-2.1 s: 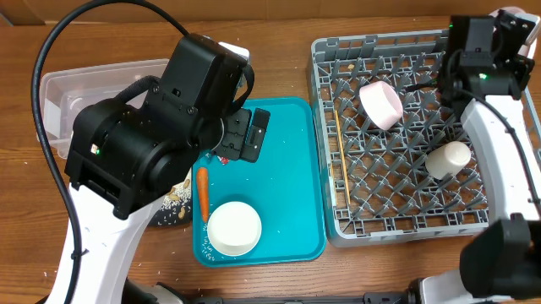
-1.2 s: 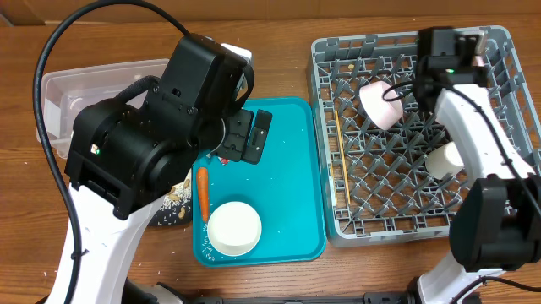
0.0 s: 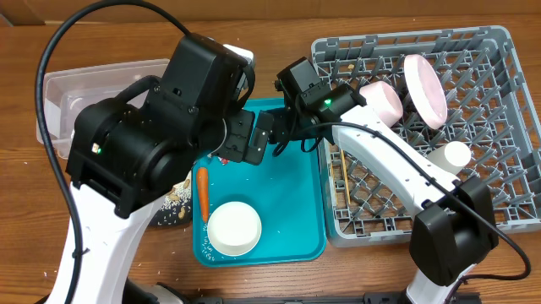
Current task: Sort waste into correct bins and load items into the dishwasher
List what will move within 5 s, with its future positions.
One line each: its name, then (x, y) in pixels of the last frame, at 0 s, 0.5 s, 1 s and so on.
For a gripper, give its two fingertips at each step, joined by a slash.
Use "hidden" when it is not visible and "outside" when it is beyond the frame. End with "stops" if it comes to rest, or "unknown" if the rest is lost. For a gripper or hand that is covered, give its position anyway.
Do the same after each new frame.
white bowl: (234, 228) (234, 228) (234, 228) (234, 228) (235, 226) (238, 225) (238, 215) (240, 191) (244, 161) (247, 138) (246, 140)
robot's left gripper: (203, 110)/(262, 128) (204, 159)/(255, 168) (205, 197)/(246, 198) (210, 195)/(252, 198) (212, 211)/(249, 213) (211, 223)/(239, 225) (220, 231)/(220, 231) (202, 149)/(202, 149) (218, 137)/(218, 137) (227, 137)/(228, 137) (227, 139)/(227, 139)
robot's right gripper: (268, 135)/(296, 129) (274, 141)/(310, 135) (274, 140)/(312, 135) (299, 114)/(337, 121) (298, 121)/(336, 129) stops

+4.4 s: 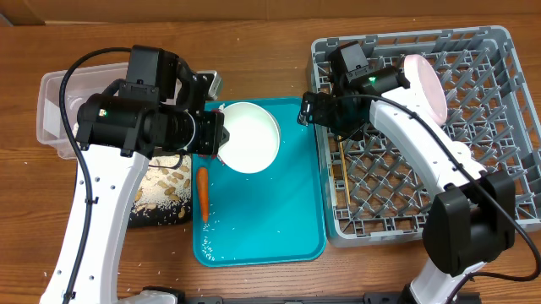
white bowl: (247, 138) (246, 140) (246, 142) (243, 149) (240, 156) (234, 151) (227, 138) (236, 135) (306, 108) hidden hidden
robot's left gripper: (227, 137)/(227, 137) (227, 139)/(227, 139) (226, 141)/(227, 141) (222, 148)/(223, 148) (223, 154)/(223, 154) (209, 156)/(209, 156) (189, 152)/(189, 152) (212, 139)/(212, 139) (192, 148)/(236, 145) (170, 149)/(219, 141) (170, 148)/(219, 141)
robot's right gripper: (300, 124)/(337, 132) (300, 124)/(337, 132) (300, 124)/(338, 132) (300, 124)/(337, 132) (300, 124)/(337, 132) (298, 119)/(335, 127) (303, 113)/(337, 117) (264, 141)/(285, 130) (304, 121)/(304, 121) (475, 106)/(475, 106) (473, 125)/(473, 125)

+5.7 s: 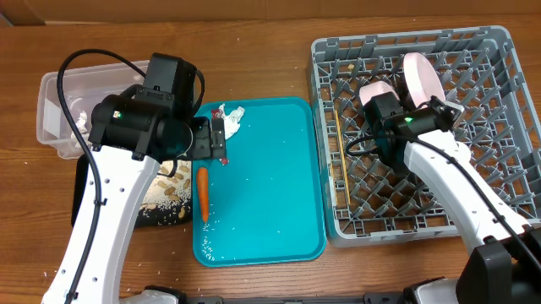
white bowl: hidden (437, 135) (435, 134) (433, 133) (427, 133) (428, 137) (414, 148) (400, 162) (392, 175) stops
robot's left gripper: (169, 149)/(218, 144) (169, 150)/(218, 145) (170, 146)/(219, 141) (170, 146)/(219, 141) (169, 148)/(219, 143) (169, 149)/(218, 144) (169, 149)/(218, 144) (170, 148)/(219, 142) (167, 152)/(216, 148) (122, 177)/(164, 155) (132, 192)/(170, 167)
robot's right gripper: (450, 156)/(450, 156) (461, 159)/(461, 159) (460, 150)/(460, 150) (455, 151)/(455, 151) (449, 153)/(450, 153) (454, 159)/(454, 159) (438, 164)/(438, 164) (402, 164)/(426, 168) (327, 124)/(373, 125) (310, 130)/(354, 130) (307, 131)/(353, 131)

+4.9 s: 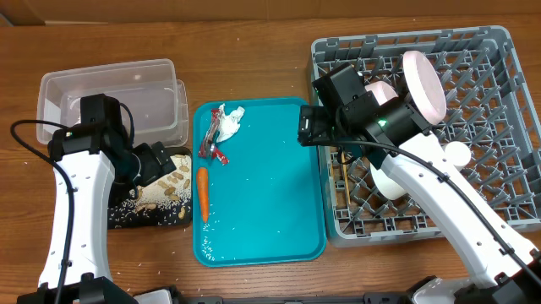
red foil wrapper: (212, 139) (212, 139) (212, 139) (212, 139) (212, 139) (212, 143) (158, 160) (118, 193) stops
robot's left gripper: (131, 194)/(169, 170) (134, 191)/(172, 167) (139, 186)/(178, 165) (173, 149)/(210, 144) (201, 119)/(234, 123) (218, 138)/(218, 138) (111, 115)/(131, 110) (148, 100)/(180, 94) (219, 109)/(248, 111) (231, 134)/(232, 134) (150, 87)/(151, 86)
robot's right gripper: (307, 131)/(353, 131) (306, 131)/(352, 131) (306, 130)/(351, 131) (304, 130)/(349, 131) (302, 133)/(347, 134) (304, 137)/(349, 138) stops

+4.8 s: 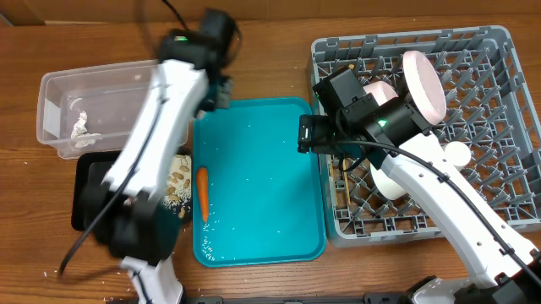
red foil wrapper: (118, 193) (118, 193) (118, 195) (117, 198) (115, 202) (113, 194) (111, 148) (110, 101) hidden (139, 102) (139, 102)
robot's left gripper: (201, 103)/(202, 103) (119, 130)/(144, 124) (107, 154)/(136, 145) (111, 201)/(138, 185) (128, 206)/(132, 204) (116, 189)/(116, 188) (118, 121)/(118, 120) (118, 113)/(148, 102) (197, 143)/(225, 141) (203, 188)/(222, 185) (202, 188)/(215, 184)

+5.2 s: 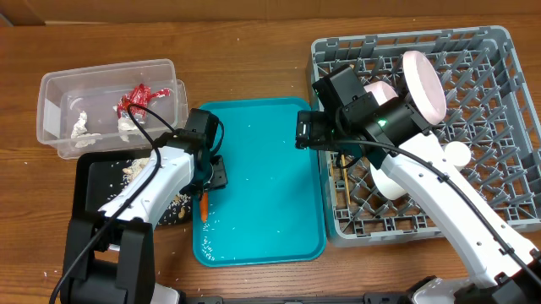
orange carrot: (203, 193) (202, 188) (200, 186) (201, 186) (203, 186) (203, 186) (203, 186) (204, 188) (199, 191) (159, 201) (152, 209)
robot's left gripper: (202, 187)/(216, 183) (201, 181)/(213, 178) (201, 188)/(201, 188) (196, 156)/(196, 156) (178, 170)/(178, 170) (174, 172)/(174, 172) (184, 165)/(202, 162) (203, 181)/(214, 180) (199, 192)/(205, 191) (141, 186)/(150, 184) (127, 169)/(158, 157)
robot's right gripper: (303, 138)/(349, 138) (303, 138)/(348, 138) (303, 138)/(348, 138) (303, 137)/(348, 138) (305, 123)/(351, 124) (301, 120)/(347, 121) (302, 123)/(347, 124) stops

